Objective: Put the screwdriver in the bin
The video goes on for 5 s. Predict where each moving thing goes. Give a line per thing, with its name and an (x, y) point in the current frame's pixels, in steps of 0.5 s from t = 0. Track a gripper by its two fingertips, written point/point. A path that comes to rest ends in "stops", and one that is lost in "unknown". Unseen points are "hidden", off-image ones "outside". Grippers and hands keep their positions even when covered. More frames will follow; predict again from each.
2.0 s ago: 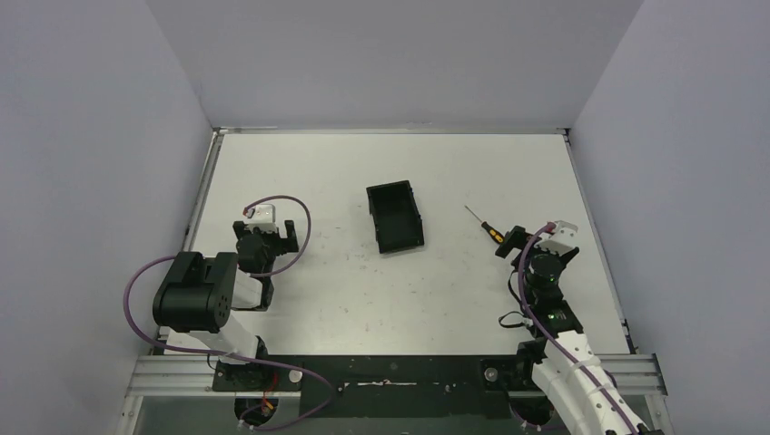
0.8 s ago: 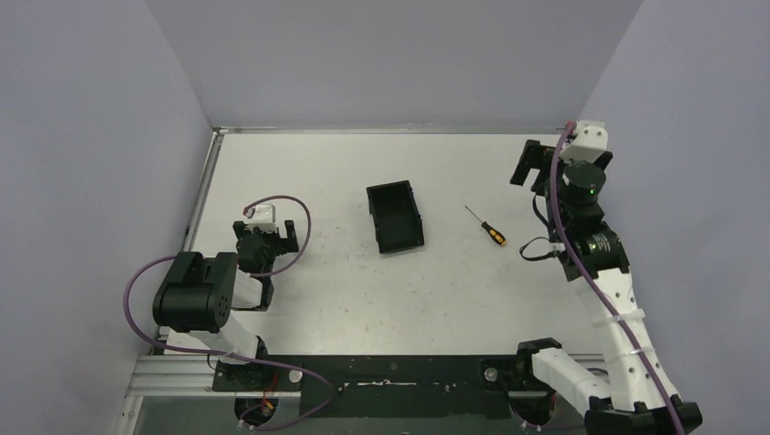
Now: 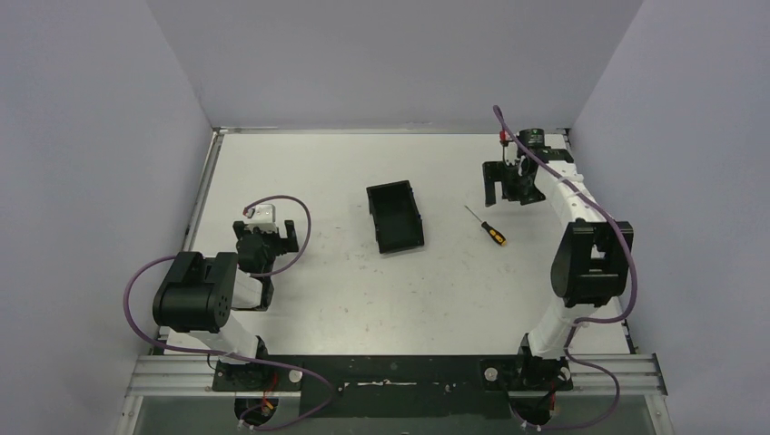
screwdriver with black and orange handle: (485, 225) (485, 225) (483, 224) (490, 203) (495, 180) (470, 181) (424, 185) (392, 201) (393, 214) (392, 221) (391, 224)
right gripper: (490, 204)/(528, 202) (484, 234)/(516, 232) (483, 234)/(500, 230) (489, 215)/(499, 212) (494, 193)/(504, 191) (470, 195)/(481, 192) (427, 201)/(437, 197) (396, 217)/(405, 212) (395, 227)/(406, 222) (388, 228)/(411, 222) (386, 210)/(422, 209)

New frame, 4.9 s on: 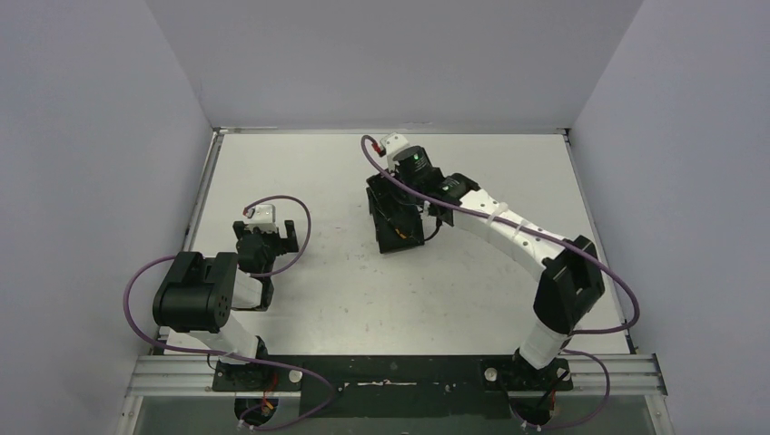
right gripper: (378, 209)/(413, 208) (443, 216)/(481, 216) (471, 233)/(514, 236) (490, 243)/(537, 253) (503, 251)/(555, 270) (507, 252)/(560, 274) (501, 243)/(554, 257) (497, 238)/(551, 247) stops

